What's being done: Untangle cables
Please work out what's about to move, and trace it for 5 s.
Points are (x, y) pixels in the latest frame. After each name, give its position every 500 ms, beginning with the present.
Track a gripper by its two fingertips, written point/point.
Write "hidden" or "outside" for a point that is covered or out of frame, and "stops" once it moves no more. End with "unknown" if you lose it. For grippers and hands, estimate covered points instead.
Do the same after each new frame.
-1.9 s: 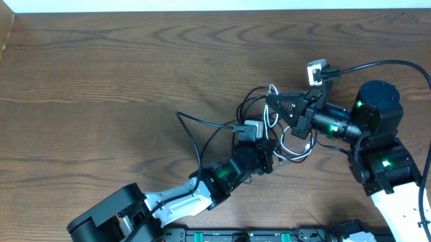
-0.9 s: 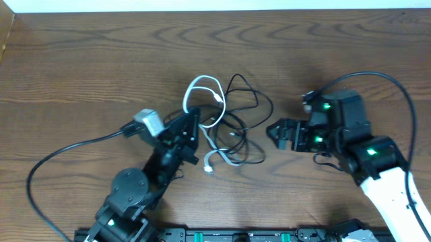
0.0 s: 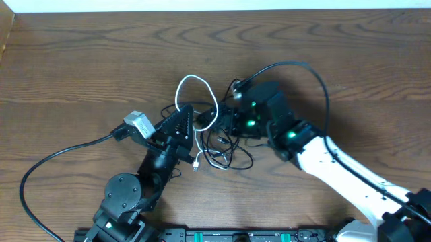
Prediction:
white cable: (201, 120) (186, 118) (170, 124) (154, 130) (137, 137) (125, 140) (126, 143) (145, 148) (164, 152) (171, 154) (171, 154)
short black cable: (218, 132) (225, 145) (252, 142) (280, 139) (298, 138) stops
long black cable: (220, 124) (227, 129) (251, 126) (274, 123) (290, 121) stops
robot's left gripper: (188, 105)/(189, 105) (160, 93)/(161, 93) (112, 100)/(113, 100) (95, 113)/(96, 111) (73, 128)/(74, 126) (104, 112)/(105, 111) (132, 100)/(134, 99) (165, 94)/(166, 93) (163, 119)/(165, 118) (147, 135)/(175, 121) (153, 136)/(183, 124)
robot's right gripper: (197, 120)/(218, 125) (201, 161)/(225, 164) (259, 145)/(286, 154) (270, 137)/(299, 147) (300, 125)/(332, 140) (303, 122)/(334, 138) (273, 132)/(303, 135) (294, 114)/(327, 124) (292, 123)/(326, 132) (281, 128)/(315, 134) (279, 130)/(313, 136)

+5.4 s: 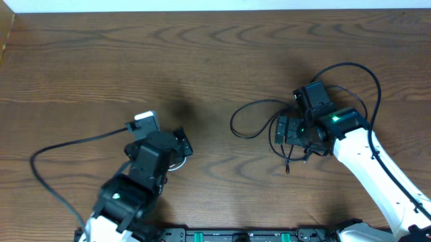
white cable: (171, 154) (171, 154) (171, 154) (171, 154) (171, 154) (170, 151) (167, 146) (161, 134) (113, 95) (73, 92) (52, 118)
robot's left gripper: (147, 139)/(180, 129) (121, 144)/(154, 125) (129, 152)/(160, 133) (140, 165)/(167, 146) (143, 165)/(169, 146) (146, 163)/(167, 148) (155, 161)/(160, 158) (155, 141)/(156, 140) (115, 105)/(116, 104) (73, 98)/(73, 97) (50, 119)/(49, 118)

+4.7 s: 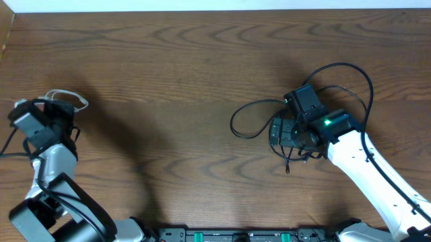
white cable: (63, 100) (46, 128) (37, 141) (39, 141) (42, 149) stops
short black cable: (296, 138) (296, 138) (296, 138) (296, 138) (296, 138) (296, 138) (296, 138) (294, 136) (282, 124) (276, 121) (273, 121)
long black cable: (292, 121) (292, 121) (292, 121) (292, 121) (292, 121) (292, 121) (292, 121) (291, 121) (280, 123) (275, 122) (272, 119)
robot's left gripper: (63, 103)/(63, 102) (39, 135)/(38, 134) (28, 136)/(28, 135) (39, 140)/(35, 129) (64, 158)/(46, 134) (40, 110)/(20, 92) (77, 50)/(68, 42) (137, 64)/(137, 66) (158, 71)/(158, 73) (192, 99)/(200, 85) (214, 101)/(234, 100)
robot's right gripper: (273, 134)/(307, 139) (273, 134)/(307, 140) (272, 131)/(305, 137) (272, 131)/(305, 137) (272, 131)/(305, 137) (271, 131)/(304, 137) (273, 133)/(297, 137) (275, 132)/(275, 132) (257, 112)/(257, 112) (291, 82)/(291, 82) (278, 77)/(278, 77)

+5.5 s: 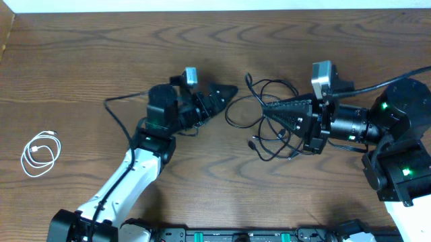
short black cable: (269, 121) (269, 121) (269, 121) (269, 122) (269, 122) (264, 118) (249, 123) (228, 140) (214, 126) (199, 130) (196, 125)
long black cable: (269, 117) (271, 117) (272, 117) (273, 118) (273, 118) (274, 122) (272, 126) (264, 126) (259, 125) (251, 124) (250, 124)
robot's left gripper: (223, 99)/(238, 89) (240, 100)/(271, 111) (246, 83)/(276, 93) (247, 84)/(277, 90) (260, 73)/(276, 76) (267, 74)/(268, 74) (229, 64)/(230, 64) (221, 64)/(223, 64) (208, 63)/(209, 63) (174, 64)/(175, 64) (183, 60)/(184, 60)
robot's right gripper: (265, 111)/(265, 111) (265, 116)/(265, 116) (265, 116)/(265, 116) (265, 117)/(265, 117) (265, 117)/(265, 117) (265, 116)/(265, 115) (278, 102)/(310, 100) (257, 105)/(286, 105) (280, 100)/(310, 111) (273, 104)/(301, 113) (239, 106)/(262, 102)

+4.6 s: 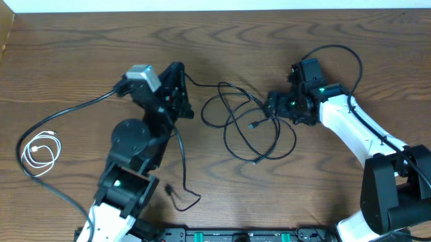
short black cable: (196, 132) (197, 123) (191, 130) (185, 138) (208, 138) (203, 137) (191, 143) (185, 146) (191, 143) (195, 146) (192, 143)
long black cable: (250, 124) (250, 124) (244, 125) (238, 126) (241, 128) (240, 127) (238, 123) (241, 119) (248, 118) stops
robot's left gripper: (179, 64)/(181, 64) (186, 61)/(187, 61) (192, 66)/(193, 67) (192, 74)/(193, 74) (238, 97)/(239, 98) (238, 99)/(239, 100) (164, 69)/(166, 70) (153, 83)/(154, 83) (191, 84)/(192, 84) (199, 94)/(201, 94) (169, 84)/(170, 84)
robot's right gripper: (263, 108)/(291, 114) (234, 103)/(258, 99) (239, 95)/(266, 99) (263, 93)/(291, 99) (246, 90)/(272, 89) (237, 119)/(265, 117) (264, 119)/(294, 124) (300, 118)/(331, 130) (290, 103)/(320, 110) (277, 89)/(304, 93) (241, 141)/(257, 126)

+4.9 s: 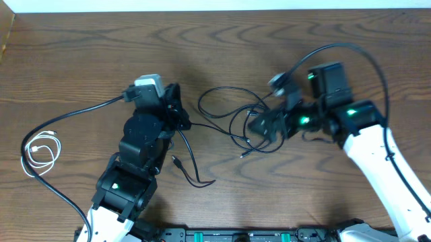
short black cable: (193, 144) (187, 138) (175, 136) (171, 134) (172, 135) (174, 136) (176, 135) (182, 129) (189, 123) (204, 109) (229, 77)
robot's left gripper: (174, 85)/(175, 85) (150, 88)/(151, 87) (149, 88)/(150, 87) (152, 88)/(153, 87) (153, 88)/(154, 87) (163, 98)/(164, 97) (174, 101)/(175, 100) (179, 100)/(180, 99) (152, 133)/(174, 117) (182, 146)/(206, 139) (194, 134)/(215, 134)
robot's right gripper: (249, 127)/(267, 116) (232, 164)/(243, 141) (213, 181)/(217, 151) (188, 196)/(195, 163) (188, 168)/(189, 167) (197, 146)/(198, 145) (193, 146)/(199, 138) (197, 140)/(197, 140) (215, 126)/(215, 126) (229, 122)/(229, 122) (243, 110)/(243, 110)

